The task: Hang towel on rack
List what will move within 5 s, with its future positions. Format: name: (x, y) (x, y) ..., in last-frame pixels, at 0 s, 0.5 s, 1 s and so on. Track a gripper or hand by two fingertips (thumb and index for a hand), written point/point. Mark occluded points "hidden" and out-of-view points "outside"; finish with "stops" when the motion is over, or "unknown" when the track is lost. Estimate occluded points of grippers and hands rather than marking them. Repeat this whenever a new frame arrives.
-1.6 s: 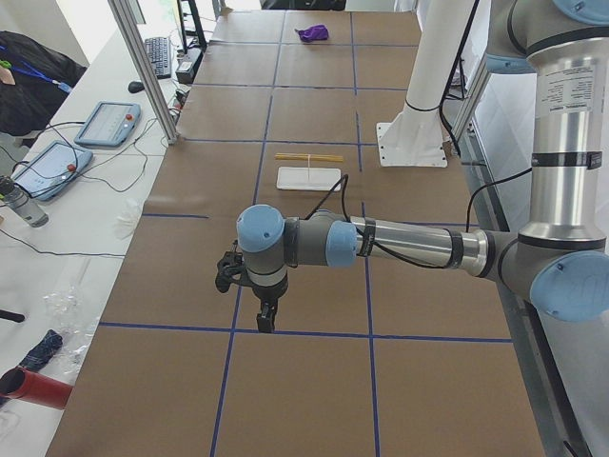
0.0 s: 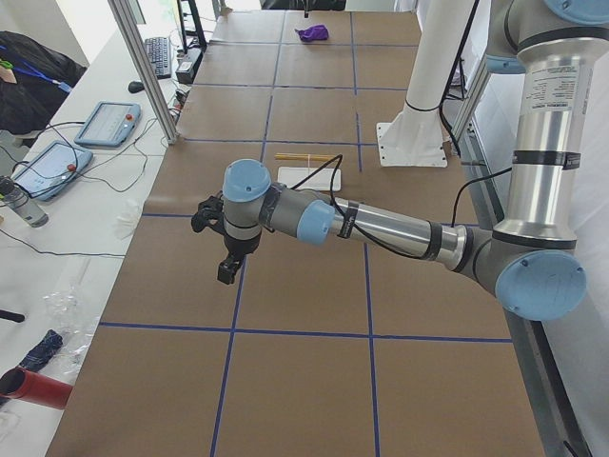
purple towel: (313, 33) (313, 33) (313, 33) (311, 33) (301, 34) (288, 35) (271, 43) (276, 63) (281, 82) (292, 92) (301, 102)
left gripper: (225, 283)/(228, 278) (223, 282)/(227, 277) (222, 281)/(226, 277) (220, 280)/(224, 275) (215, 272)/(218, 268) (209, 260)/(213, 255) (214, 217)/(218, 213) (243, 156)/(247, 152) (271, 99)/(274, 95) (282, 96)/(284, 93) (291, 94)/(294, 90)
right gripper: (306, 18)/(306, 14) (311, 22)/(313, 19) (317, 26)/(320, 24) (319, 29)/(323, 27) (306, 26)/(310, 25) (290, 22)/(293, 22) (270, 27)/(273, 27) (274, 46)/(277, 46) (278, 63)/(281, 63) (289, 72)/(292, 72) (299, 80)/(302, 80)

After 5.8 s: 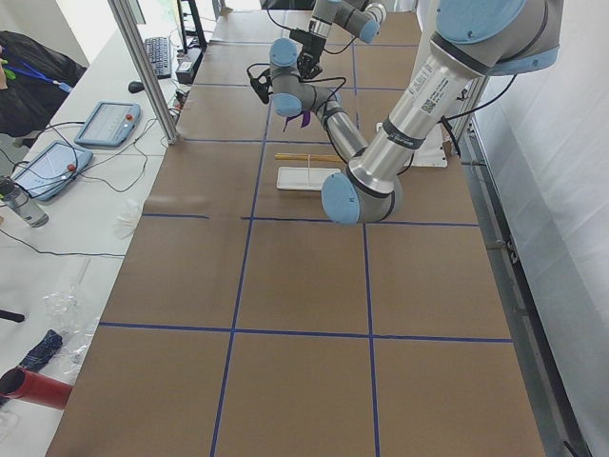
purple towel: (299, 105) (299, 105) (294, 112) (285, 125) (289, 133) hidden hidden hidden hidden hidden (293, 165)
left gripper: (294, 90)/(297, 88) (294, 90)/(296, 88) (292, 91)/(294, 90) (290, 93)/(291, 91) (288, 105)/(290, 103) (288, 134)/(290, 130) (288, 163)/(290, 157) (285, 192)/(288, 184) (274, 216)/(277, 209) (262, 240)/(265, 234) (252, 267)/(254, 261)
right gripper: (302, 80)/(304, 80) (301, 80)/(304, 80) (300, 79)/(307, 80) (299, 76)/(311, 80) (286, 60)/(298, 62) (277, 48)/(290, 52) (268, 36)/(282, 42) (261, 26)/(275, 34) outside outside outside
person's hand: outside (5, 74)/(6, 80) (6, 74)/(8, 83) (9, 72)/(12, 89) (16, 80)/(17, 96) (12, 79)/(12, 95) (8, 77)/(7, 94) (5, 76)/(3, 92) (5, 72)/(4, 86) (5, 69)/(6, 80) (6, 67)/(6, 75)

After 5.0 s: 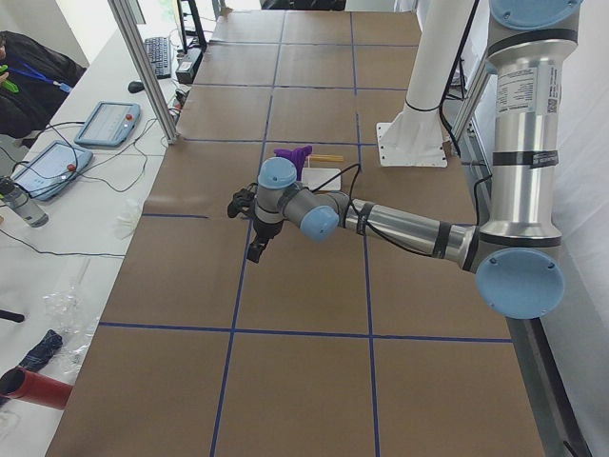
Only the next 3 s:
left gripper: (252, 262)/(255, 256) (245, 314)/(248, 307) (252, 336)/(255, 328) (262, 354)/(264, 346) (265, 355)/(267, 346) (268, 353)/(270, 344) (271, 351)/(273, 343)

